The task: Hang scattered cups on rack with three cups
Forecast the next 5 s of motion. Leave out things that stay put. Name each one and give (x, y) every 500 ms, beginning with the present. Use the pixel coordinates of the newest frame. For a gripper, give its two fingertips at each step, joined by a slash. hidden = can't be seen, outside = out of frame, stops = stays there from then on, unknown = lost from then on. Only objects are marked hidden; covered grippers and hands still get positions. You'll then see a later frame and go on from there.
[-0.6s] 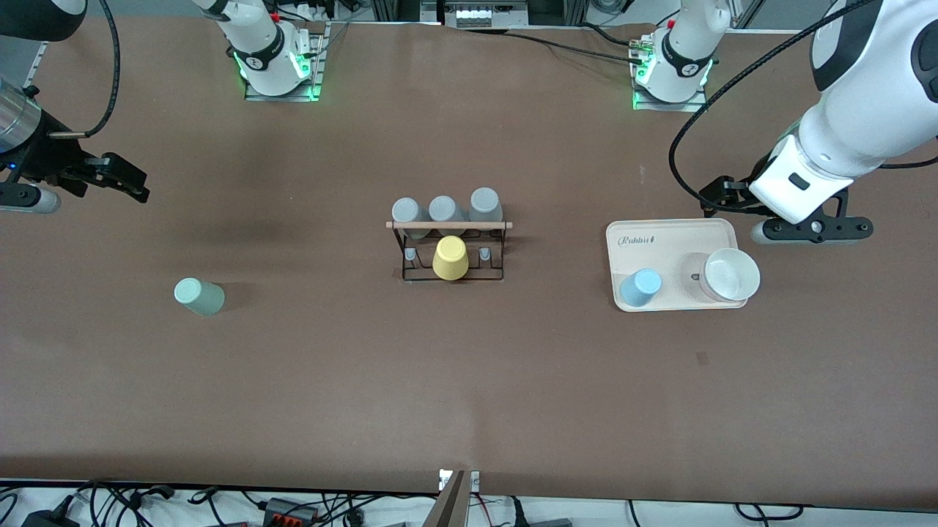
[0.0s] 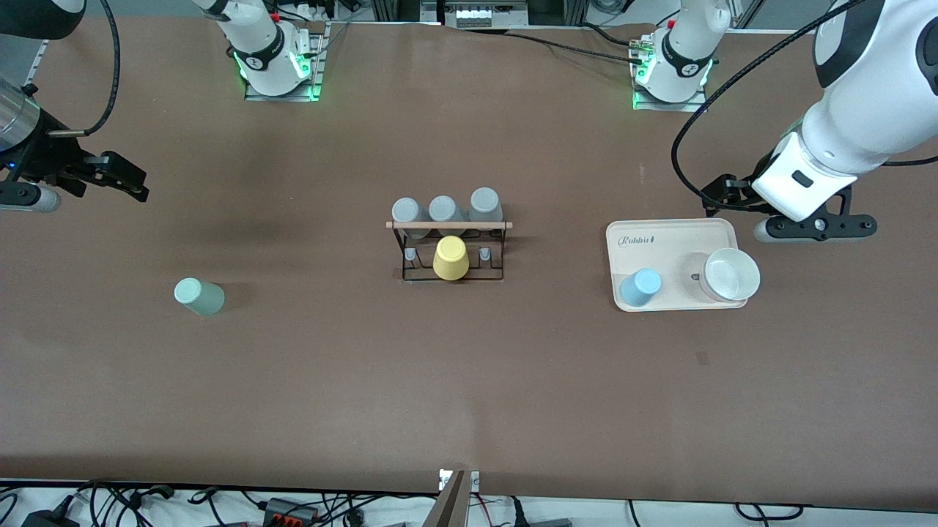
light blue cup: (639, 287) (639, 287) (639, 287) (639, 287) (639, 287) (620, 286) (572, 279) (498, 261) hidden hidden hidden
robot's left gripper: (709, 212)/(766, 210) (693, 221)/(746, 221) (647, 271)/(692, 272) (621, 287)/(660, 288) (623, 282)/(658, 283) (623, 282)/(650, 284) (549, 255)/(579, 262) (488, 242)/(519, 245) (470, 240)/(499, 244) (506, 278)/(552, 280) (654, 273)/(705, 263)
robot's right gripper: (85, 192)/(142, 197) (88, 188)/(145, 193) (89, 188)/(145, 193) (87, 189)/(144, 193) (86, 190)/(143, 195) (86, 191)/(143, 195) (86, 191)/(144, 196) (86, 191)/(143, 196) (87, 192)/(144, 197) (124, 236)/(173, 241) (149, 285)/(192, 286)

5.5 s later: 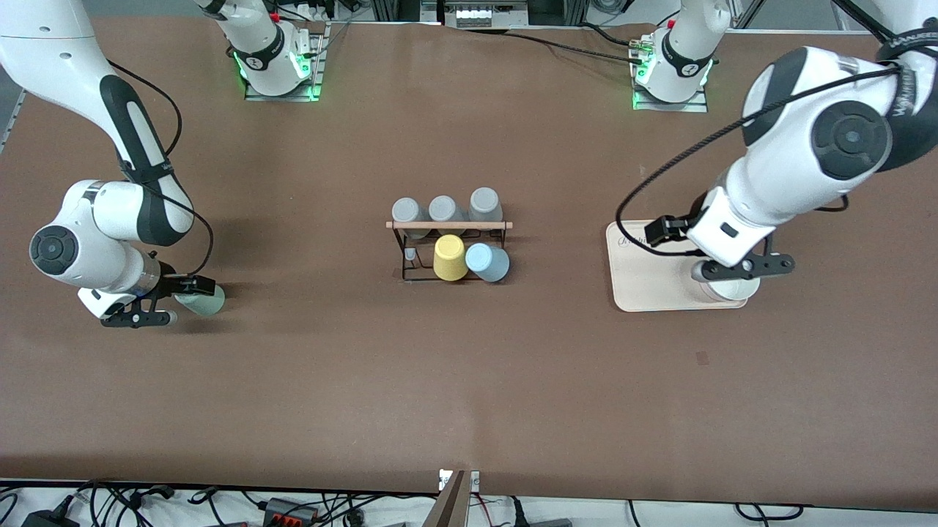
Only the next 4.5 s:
pale green cup: (199, 296) (227, 294) (254, 293) (290, 287) (362, 264) (405, 254) (412, 259) stops
robot's left gripper: (653, 241)/(703, 237) (720, 217)/(778, 216) (700, 220)/(753, 219) (711, 200)/(768, 201) (709, 210)/(765, 211) stops
robot's right gripper: (171, 292)/(210, 291) (178, 294)/(206, 293) (193, 297)/(222, 295) (275, 276)/(306, 278) (357, 241)/(388, 247) (390, 237)/(419, 244) (395, 248)/(424, 254) (387, 253)/(427, 259) (283, 271)/(332, 282) (125, 261)/(180, 270)

